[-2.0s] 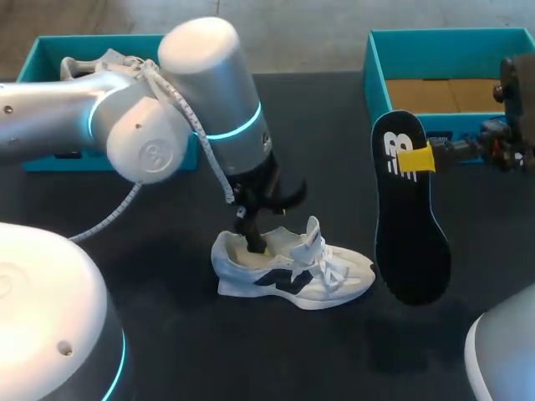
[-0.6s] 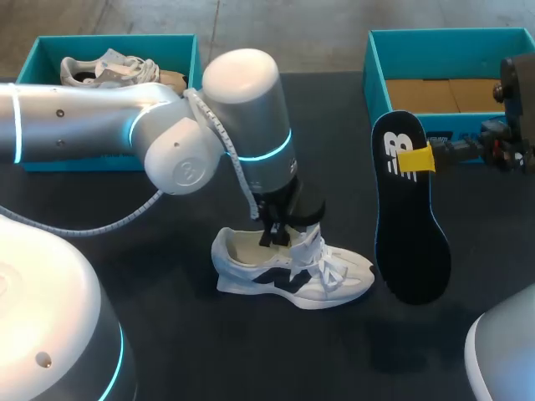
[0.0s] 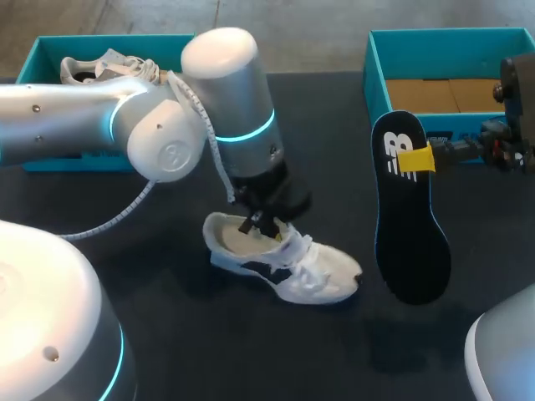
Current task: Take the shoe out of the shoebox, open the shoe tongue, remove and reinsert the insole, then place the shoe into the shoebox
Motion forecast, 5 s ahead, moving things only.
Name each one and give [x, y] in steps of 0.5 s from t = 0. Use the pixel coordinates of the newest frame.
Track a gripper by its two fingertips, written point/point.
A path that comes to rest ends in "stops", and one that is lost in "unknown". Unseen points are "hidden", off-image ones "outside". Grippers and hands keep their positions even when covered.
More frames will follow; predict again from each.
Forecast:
white sneaker: [282, 261] [267, 253] [252, 250] [249, 255] [253, 267] [261, 277] [263, 283] [260, 288] stops
robot's left gripper: [279, 238]/[278, 239] [268, 231]/[267, 232] [260, 227]/[258, 227] [261, 237]/[259, 237] [267, 250]/[266, 250] [273, 260]/[272, 260] [272, 263]/[271, 263] [271, 271]/[269, 271] [283, 269]/[266, 268] [309, 247]/[263, 252] [316, 212]/[270, 227]

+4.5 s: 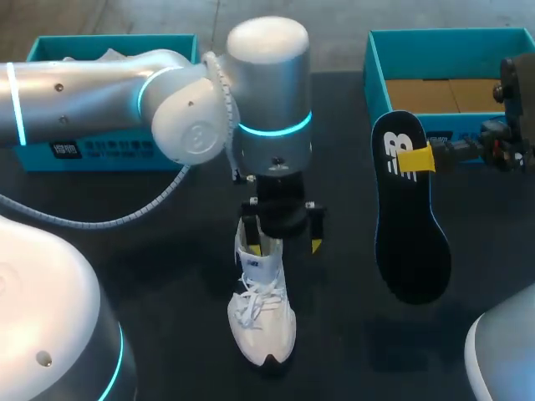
black and blue insole: [408, 211] [408, 211] [408, 211] [408, 211] [408, 211] [408, 211] [407, 206] [405, 191] [397, 175] [383, 158] [370, 140]
robot's left gripper: [309, 247]/[263, 252] [316, 212]/[270, 227] [305, 184]/[263, 209] [286, 157]/[255, 191] [272, 136]/[254, 177] [274, 122]/[265, 164] [277, 111]/[274, 153] stops
robot's right gripper: [400, 164]/[400, 164] [400, 164]/[400, 164] [400, 164]/[400, 164] [400, 164]/[400, 164] [400, 164]/[400, 164] [400, 164]/[400, 164] [399, 164]/[399, 164] [406, 148]/[406, 148] [397, 121]/[397, 121] [376, 96]/[376, 97] [369, 83]/[369, 83]

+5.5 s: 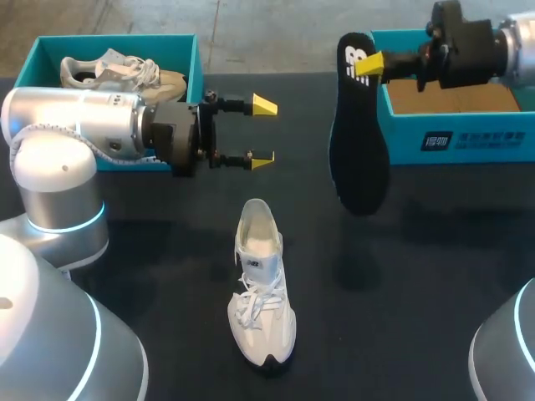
black and blue insole: [358, 129] [346, 122] [332, 126] [322, 136] stops
robot's left gripper: [276, 112]/[274, 154] [276, 112]/[273, 154] [276, 112]/[273, 154] [276, 113]/[273, 154] [276, 113]/[273, 154] [277, 111]/[275, 151] [285, 109]/[285, 148] [305, 111]/[305, 144] [308, 118]/[307, 136] [310, 120]/[309, 133] [315, 120]/[314, 131]
robot's right gripper: [354, 71]/[354, 72] [333, 64]/[333, 65] [326, 65]/[326, 66] [319, 80]/[319, 82] stops

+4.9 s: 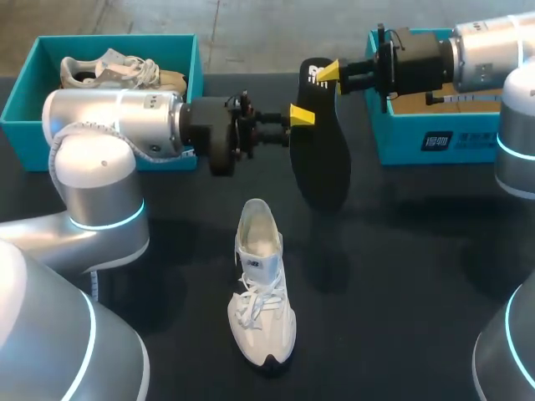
black and blue insole: [320, 137] [321, 134] [324, 134] [315, 131] [290, 133] [270, 137] [260, 135] [259, 130] [261, 120] stops
robot's left gripper: [314, 120]/[314, 131] [316, 123]/[316, 125] [319, 121]/[319, 123] [311, 115]/[311, 118] [280, 118]/[280, 121] [262, 125]/[262, 128] [252, 125]/[252, 128] [252, 122]/[252, 125] [257, 118]/[257, 120] [255, 114]/[255, 116] [253, 114]/[253, 115]
robot's right gripper: [317, 80]/[317, 81] [317, 79]/[317, 81] [318, 71]/[320, 85] [325, 57]/[330, 102] [332, 69]/[336, 113] [335, 77]/[338, 120] stops

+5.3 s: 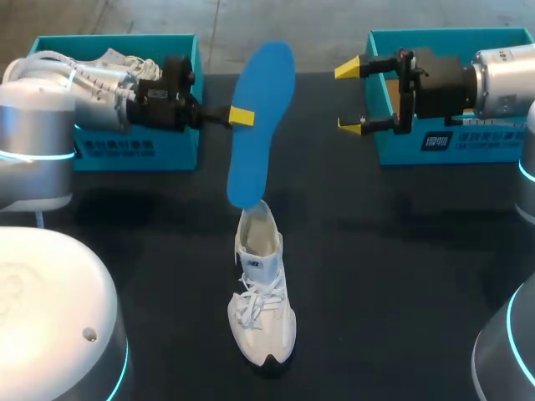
black and blue insole: [258, 122] [257, 125] [256, 127] [255, 130] stops
robot's right gripper: [335, 77]/[338, 120] [335, 77]/[338, 120] [335, 77]/[338, 120] [335, 77]/[338, 120] [335, 77]/[338, 120] [317, 51]/[336, 94] [290, 26]/[328, 65] [251, 24]/[301, 53] [230, 44]/[288, 56] [219, 45]/[277, 54] [237, 42]/[291, 62]

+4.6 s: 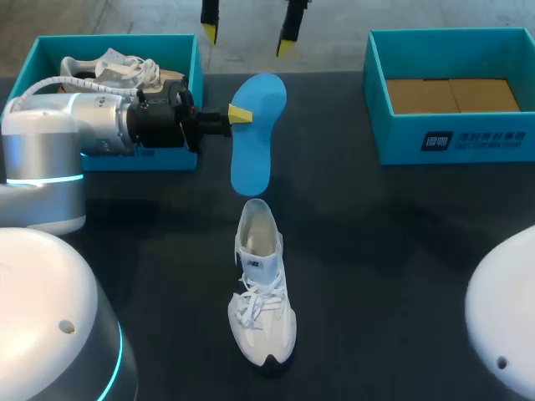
black and blue insole: [256, 133] [256, 133] [256, 133] [256, 133] [256, 133] [256, 133] [256, 132] [253, 123] [246, 104] [237, 93] [232, 96]
robot's left gripper: [252, 119]/[251, 117] [252, 119]/[251, 117] [252, 119]/[251, 117] [252, 119]/[251, 117] [252, 119]/[251, 117] [252, 119]/[251, 117] [252, 119]/[251, 117] [250, 110]/[250, 109] [242, 110]/[241, 110] [233, 100]/[232, 102] [228, 108]/[228, 110]
robot's right gripper: [216, 43]/[274, 54] [244, 45]/[297, 67] [273, 51]/[316, 82] [288, 59]/[319, 96] [301, 70]/[316, 111] [307, 85]/[311, 126] [309, 92]/[310, 133] stops

